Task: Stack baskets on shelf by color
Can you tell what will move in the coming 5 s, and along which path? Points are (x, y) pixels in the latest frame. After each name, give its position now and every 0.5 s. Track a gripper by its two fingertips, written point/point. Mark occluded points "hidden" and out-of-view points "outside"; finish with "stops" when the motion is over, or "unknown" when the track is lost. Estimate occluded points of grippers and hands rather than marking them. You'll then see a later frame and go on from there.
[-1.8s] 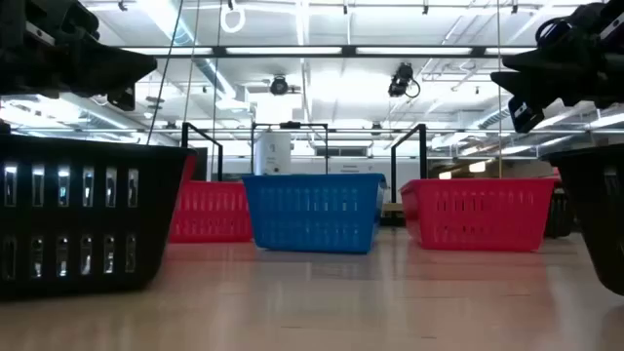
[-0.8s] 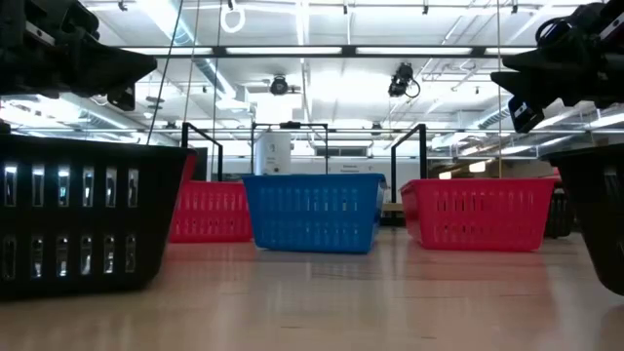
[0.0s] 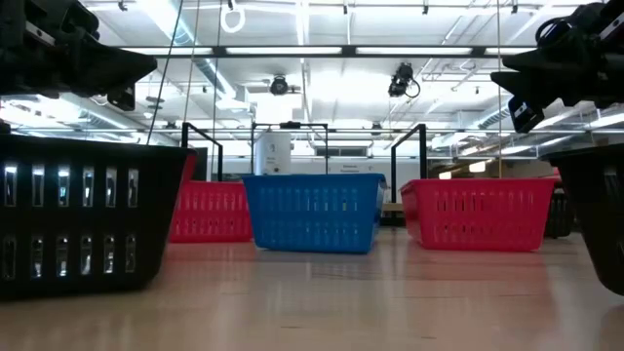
robot's left gripper: (155, 65)/(152, 62) (155, 64)/(152, 62) (154, 64)/(152, 63) (155, 64)/(152, 62) (154, 51)/(152, 49) (161, 52)/(158, 49) (161, 59)/(159, 56) (164, 70)/(160, 64) (165, 74)/(162, 69) (188, 71)/(185, 65) (208, 66)/(206, 60)
robot's right gripper: (503, 64)/(492, 77) (503, 64)/(492, 77) (503, 64)/(492, 77) (503, 64)/(492, 77) (503, 64)/(492, 77) (502, 67)/(492, 76) (502, 64)/(491, 74) outside outside outside (505, 4)/(495, 18)

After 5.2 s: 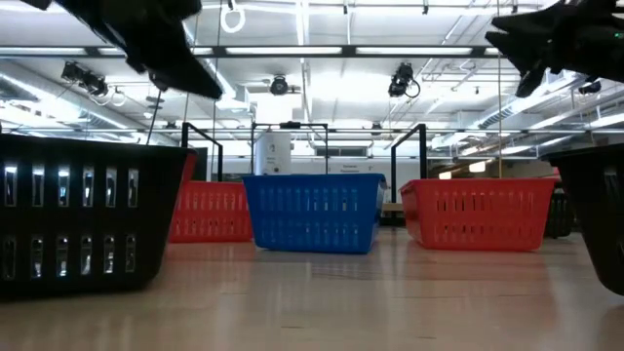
blue plastic basket: (314, 214) (314, 214) (314, 214) (314, 214) (322, 207) (325, 178) (294, 143) (251, 163) (236, 178) (231, 182) (228, 184)
red plastic basket: (477, 214) (477, 214) (477, 214) (477, 214) (477, 214) (484, 214) (501, 214) stops
robot's left gripper: (221, 98)/(220, 96) (233, 110)/(231, 100) (262, 101)/(251, 84) (278, 179)/(258, 178) (278, 205)/(267, 209) (322, 163)/(322, 163) (280, 128)/(280, 128) (241, 145)/(241, 145) (223, 171)/(223, 171) (219, 173)/(218, 173) (223, 169)/(221, 171)

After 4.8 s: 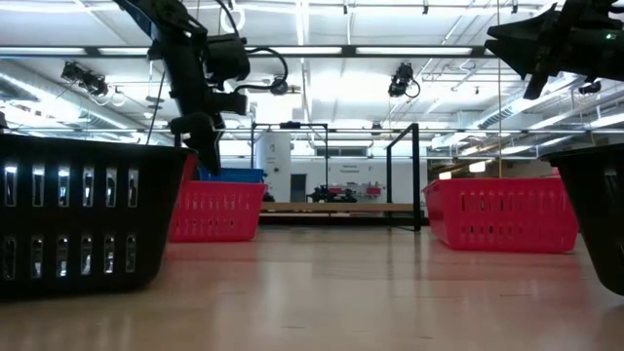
robot's left gripper: (220, 172)/(218, 174) (248, 145)/(246, 147) (283, 145)/(286, 148) (268, 174)/(269, 179) (268, 165)/(268, 170) (232, 146)/(235, 148) (224, 173)/(225, 174) (235, 171)/(236, 172) (240, 170)/(241, 172) (241, 154)/(241, 157) (238, 126)/(239, 124)

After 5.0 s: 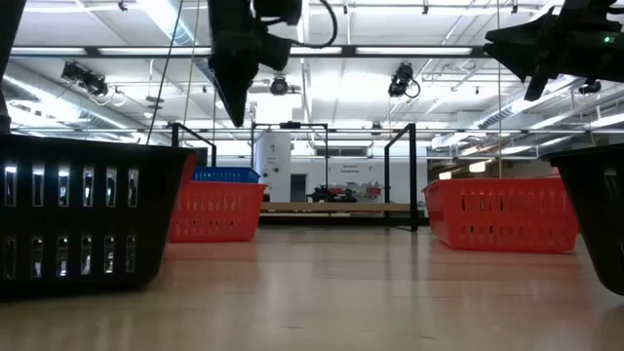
red plastic basket: (212, 212) (212, 212) (223, 204) (234, 197) (257, 182) (299, 156) (297, 172) (290, 184) stops
robot's left gripper: (238, 126)/(239, 124) (231, 113)/(229, 106) (219, 178)/(216, 177) (217, 222)/(213, 224) (291, 157)/(291, 157) (312, 153)/(312, 153) (304, 181)/(305, 181) (298, 189)/(298, 190) (297, 189)/(297, 190) (293, 186)/(292, 189) (303, 172)/(302, 176)

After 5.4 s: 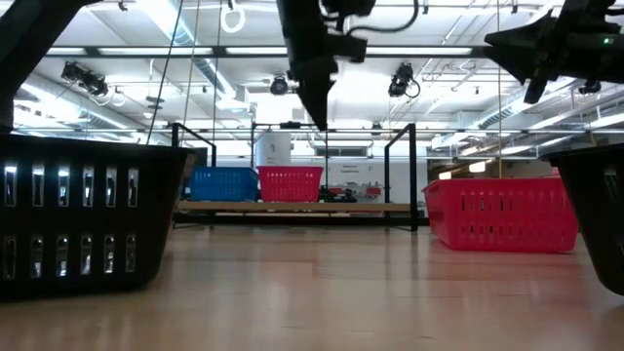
black plastic basket: (80, 215) (80, 215) (80, 215) (80, 215) (80, 215) (80, 215) (80, 215) (80, 215) (101, 214) (211, 195) (323, 141)
robot's left gripper: (323, 126)/(324, 128) (373, 97)/(370, 96) (329, 103)/(326, 99) (180, 85)/(169, 75) outside outside (72, 74)/(57, 39) (54, 140)/(10, 117) (121, 224)/(108, 235) (271, 215)/(271, 215) (375, 115)/(376, 115)

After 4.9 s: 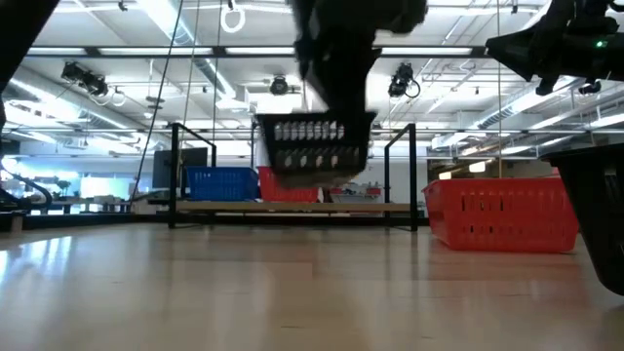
black plastic basket: (316, 148) (354, 113) (361, 132) (364, 162) (366, 174) (369, 180) (369, 186) stops
robot's left gripper: (356, 141)/(357, 141) (385, 103)/(385, 104) (388, 120)/(388, 120) (394, 154)/(394, 154) (395, 164)/(396, 165) (393, 164)/(395, 165) (391, 164)/(394, 165) (362, 161)/(364, 163) (362, 168)/(365, 171) (354, 169)/(357, 172) (352, 182)/(355, 184)
robot's right gripper: (487, 44)/(488, 51) (486, 45)/(488, 52) (485, 48)/(486, 55) (480, 61)/(482, 67) stops

